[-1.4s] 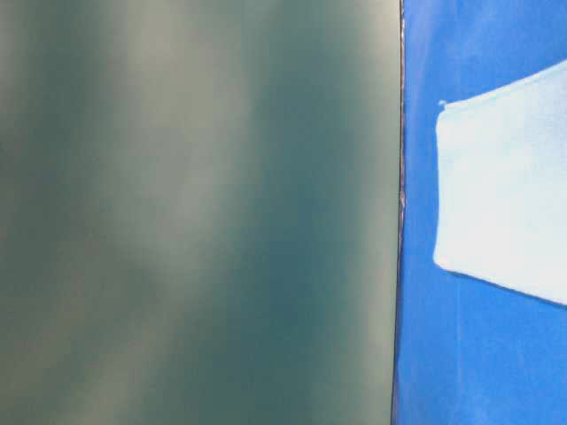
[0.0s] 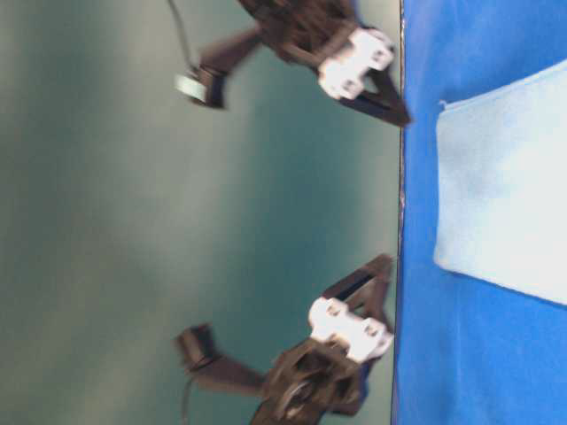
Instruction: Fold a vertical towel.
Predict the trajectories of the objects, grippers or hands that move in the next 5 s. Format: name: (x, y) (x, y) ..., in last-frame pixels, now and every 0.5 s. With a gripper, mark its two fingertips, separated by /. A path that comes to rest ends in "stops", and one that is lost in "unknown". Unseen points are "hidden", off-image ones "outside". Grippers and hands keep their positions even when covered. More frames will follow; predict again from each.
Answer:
light blue towel: (507, 184) (507, 184) (501, 183) (489, 182) (471, 182) (454, 182) (487, 177) (519, 173) stops
left gripper: (384, 256)/(391, 260) (435, 249)/(441, 254) (426, 248)/(433, 253) (399, 251)/(405, 256) (366, 258)/(374, 264) (336, 265)/(345, 271) (433, 266)/(444, 275) (529, 267)/(542, 278) (514, 265)/(535, 277) (430, 292)/(471, 310) (298, 340)/(317, 371)
right gripper: (404, 125)/(410, 120) (442, 125)/(447, 117) (437, 125)/(443, 117) (411, 123)/(417, 116) (369, 119)/(375, 113) (330, 115)/(336, 109) (417, 95)/(424, 88) (502, 75)/(510, 67) (497, 78)/(511, 69) (430, 55)/(456, 42) (270, 35)/(283, 24)

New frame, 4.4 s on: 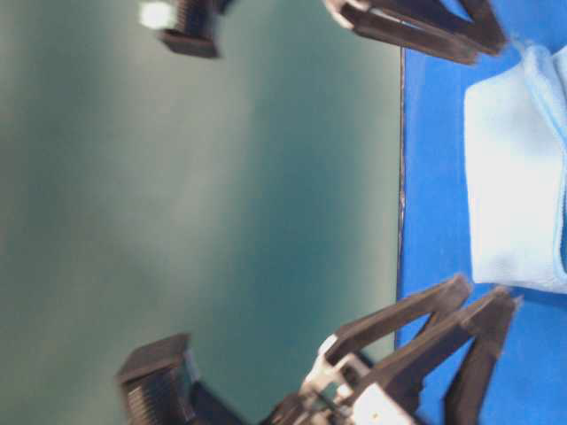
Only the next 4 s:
left gripper: (464, 280)/(511, 294) (298, 340)/(318, 371) outside outside outside outside outside outside outside
right gripper: (472, 60)/(501, 47) (271, 35)/(283, 24) outside outside outside outside outside outside outside

